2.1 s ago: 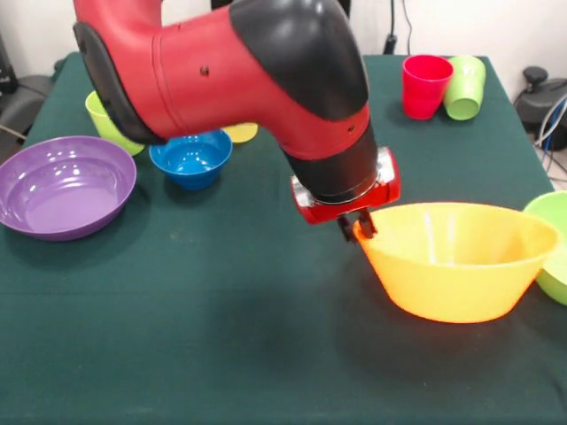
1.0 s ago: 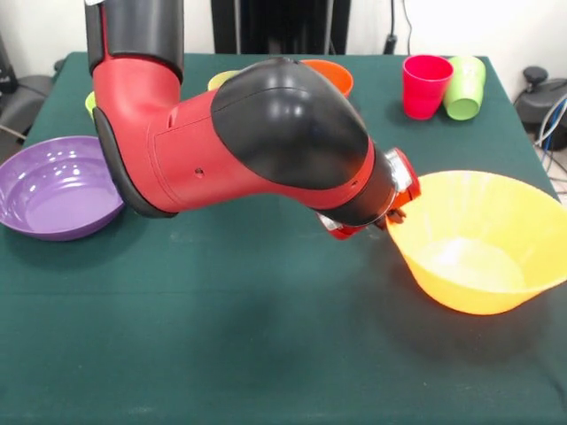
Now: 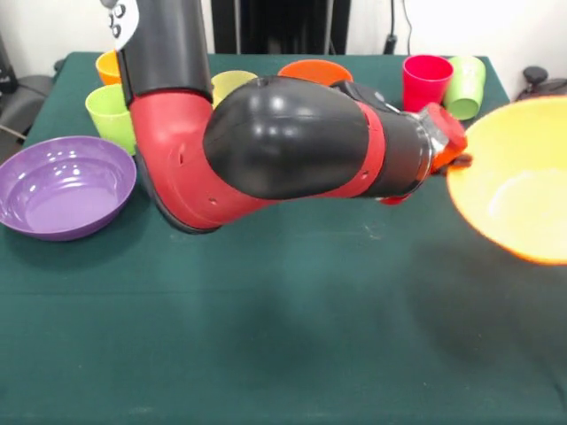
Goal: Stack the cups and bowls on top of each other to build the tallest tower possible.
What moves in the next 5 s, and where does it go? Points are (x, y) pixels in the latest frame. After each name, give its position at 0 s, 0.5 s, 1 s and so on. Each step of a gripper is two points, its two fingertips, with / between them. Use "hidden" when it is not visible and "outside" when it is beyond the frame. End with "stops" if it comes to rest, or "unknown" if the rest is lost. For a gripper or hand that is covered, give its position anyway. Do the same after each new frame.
large orange bowl: (530, 181) (543, 126) (543, 69) (525, 71) (495, 115) (481, 112) (508, 82) (539, 55) (546, 33) (541, 23) (521, 25)
robot gripper: (460, 170)/(471, 160) (488, 118)/(499, 109) (493, 56)/(504, 45) (475, 47)/(484, 36) (444, 74)/(452, 65) (437, 62)/(445, 53) (467, 25)/(477, 13) outside outside outside outside

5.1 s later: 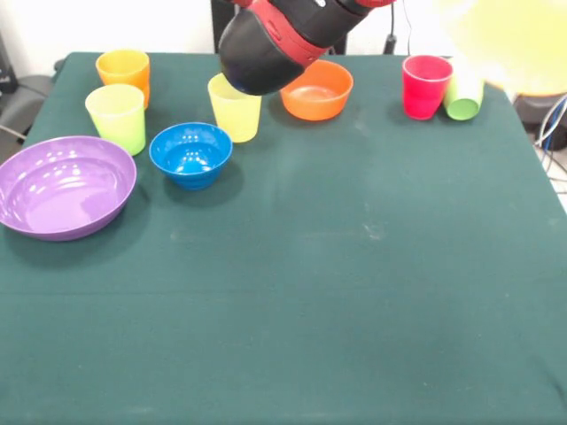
large orange bowl: (516, 27) (509, 28) (510, 28) (507, 25) (464, 48) (416, 93) (467, 325) (505, 304) (507, 293) stops
robot gripper: outside outside outside outside outside outside outside outside outside (526, 23)/(557, 18) (516, 61)/(555, 48)

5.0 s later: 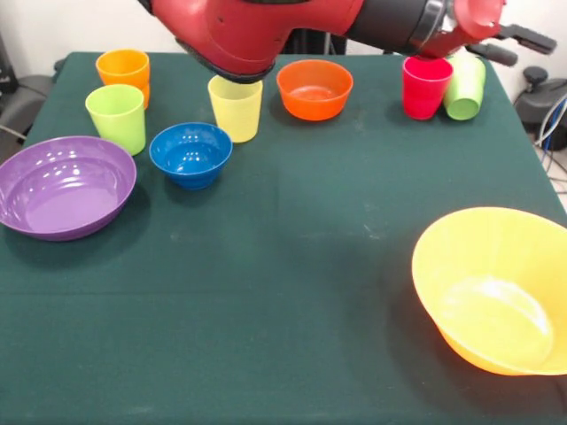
large orange bowl: (507, 291) (507, 291) (507, 291) (507, 291) (507, 291) (507, 291) (507, 291) (507, 291) (501, 285) (503, 287) (481, 281)
robot gripper: (516, 61)/(555, 48) (509, 131)/(563, 121) (508, 144)/(561, 139) (522, 102)/(565, 103) (516, 112)/(565, 113) (494, 182)/(565, 183) (467, 226)/(538, 226) (429, 277)/(492, 277) (397, 295)/(453, 299) (392, 291)/(445, 298) (363, 273)/(414, 281)

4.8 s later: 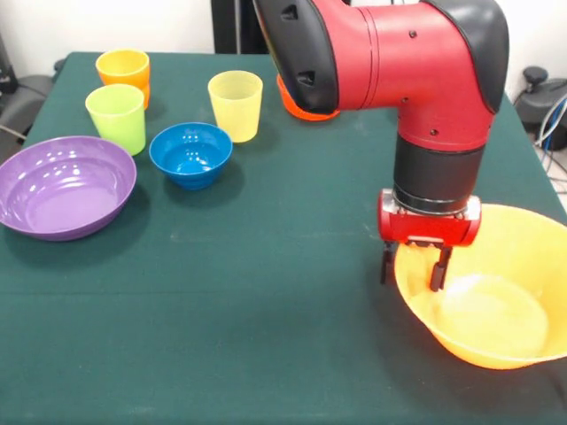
large orange bowl: (495, 286) (460, 274) (424, 270) (411, 268) stops
robot gripper: (384, 283)/(436, 290) (332, 258)/(382, 268) (287, 243)/(336, 255) (272, 239)/(321, 252) (270, 234)/(319, 247) (286, 193)/(336, 207) (368, 152)/(427, 163) (461, 140)/(521, 147) (526, 171)/(565, 178) (517, 219)/(565, 226) (507, 254)/(560, 260)

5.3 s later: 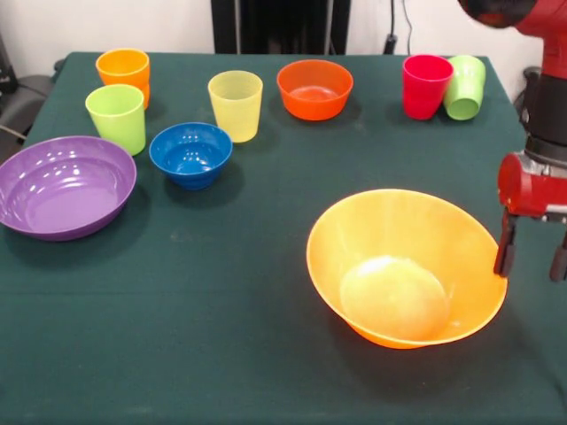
large orange bowl: (407, 268) (409, 269) (411, 271) (416, 275) (410, 280) (413, 282) (417, 283) (417, 283) (418, 283) (424, 280) (431, 277)
robot gripper: (501, 275)/(557, 281) (485, 297)/(537, 303) (465, 301)/(513, 306) (466, 302)/(500, 305) (473, 299)/(495, 300) (464, 291)/(502, 295) (456, 285)/(509, 291) (459, 281)/(511, 288) (469, 277)/(520, 283) (481, 275)/(520, 280) (494, 272)/(515, 275)

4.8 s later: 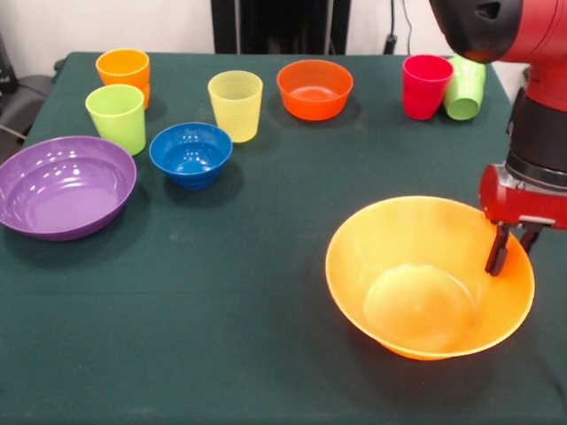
large orange bowl: (430, 277) (433, 276) (440, 270) (429, 263) (480, 237) (551, 182) (561, 93) (559, 49) (552, 50) (543, 68) (530, 91)
yellow cup: (236, 106) (236, 106) (236, 106) (236, 106) (236, 106) (236, 106) (236, 106) (236, 106) (233, 108) (221, 107) (212, 104)
robot gripper: (492, 274)/(513, 277) (498, 269)/(519, 272) (506, 258)/(528, 259) (505, 246)/(528, 245) (535, 213)/(556, 211) outside outside (565, 16)/(565, 5) (563, 23)/(565, 12) (540, 46)/(549, 36) (520, 67)/(529, 58)

